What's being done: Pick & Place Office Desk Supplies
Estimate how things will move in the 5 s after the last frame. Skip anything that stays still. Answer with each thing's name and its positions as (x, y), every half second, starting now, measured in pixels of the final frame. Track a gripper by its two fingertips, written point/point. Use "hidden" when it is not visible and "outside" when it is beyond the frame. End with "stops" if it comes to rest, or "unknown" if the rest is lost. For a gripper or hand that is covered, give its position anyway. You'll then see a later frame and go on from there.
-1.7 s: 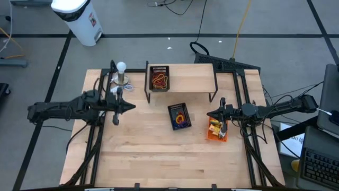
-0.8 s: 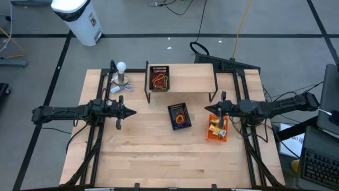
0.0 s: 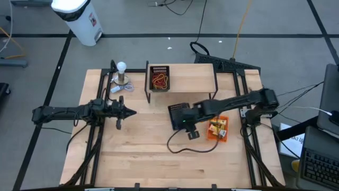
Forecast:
black basket with coiled colorful cords: (180, 116) (179, 116) (179, 116) (179, 116) (179, 116) (184, 118) (188, 106) (187, 86) (183, 77) (181, 75) (180, 77)
robot's right gripper: (182, 127)/(181, 121) (182, 134)/(180, 128) (182, 132)/(180, 127) (182, 130)/(181, 126) (182, 129)/(182, 129) (187, 130)/(187, 130) (190, 122)/(190, 121) (188, 98)/(188, 98) (184, 86)/(184, 85) (181, 85)/(181, 85) (179, 89)/(179, 88)

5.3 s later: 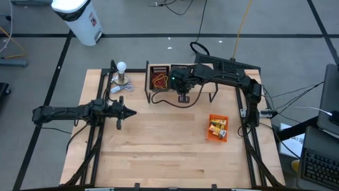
robot's right gripper: (180, 89)/(180, 88) (179, 91)/(179, 88) (180, 91)/(181, 86) (190, 81)/(190, 75) (227, 77)/(227, 77) (222, 94)/(222, 94) (215, 102)/(215, 102) (214, 105)/(214, 105) (215, 102)/(215, 102) (214, 123)/(214, 121) (212, 140)/(213, 134)

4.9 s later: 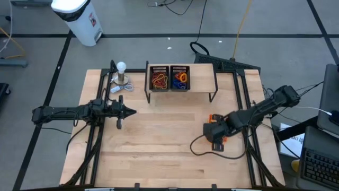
orange basket with glue sticks: (217, 128) (218, 129) (218, 128) (218, 128) (217, 128) (216, 128) (213, 120) (208, 109) (204, 98) (202, 88) (201, 80)
robot's right gripper: (211, 139)/(211, 133) (213, 142)/(213, 137) (214, 143)/(214, 139) (214, 141)/(214, 140) (220, 140)/(220, 140) (218, 138)/(218, 138) (219, 139)/(219, 139) (214, 127)/(214, 127) (207, 111)/(207, 111) (207, 96)/(207, 96) (203, 91)/(203, 91)

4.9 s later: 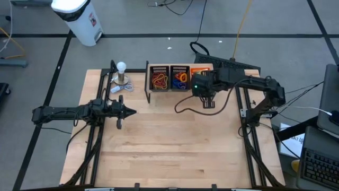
robot's left gripper: (136, 112)/(136, 112) (136, 112)/(136, 112) (136, 112)/(136, 112) (136, 112)/(136, 112) (136, 110)/(136, 111) (135, 97)/(135, 97) (130, 94)/(130, 94) (132, 101)/(132, 101) (132, 96)/(132, 96) (128, 99)/(128, 99) (132, 104)/(132, 104)
robot's right gripper: (204, 91)/(204, 91) (203, 89)/(203, 89) (201, 88)/(201, 88) (200, 91)/(201, 87) (205, 89)/(206, 82) (218, 82)/(219, 81) (218, 97)/(218, 97) (214, 106)/(214, 106) (218, 105)/(218, 105) (218, 103)/(218, 103) (213, 107)/(213, 107)

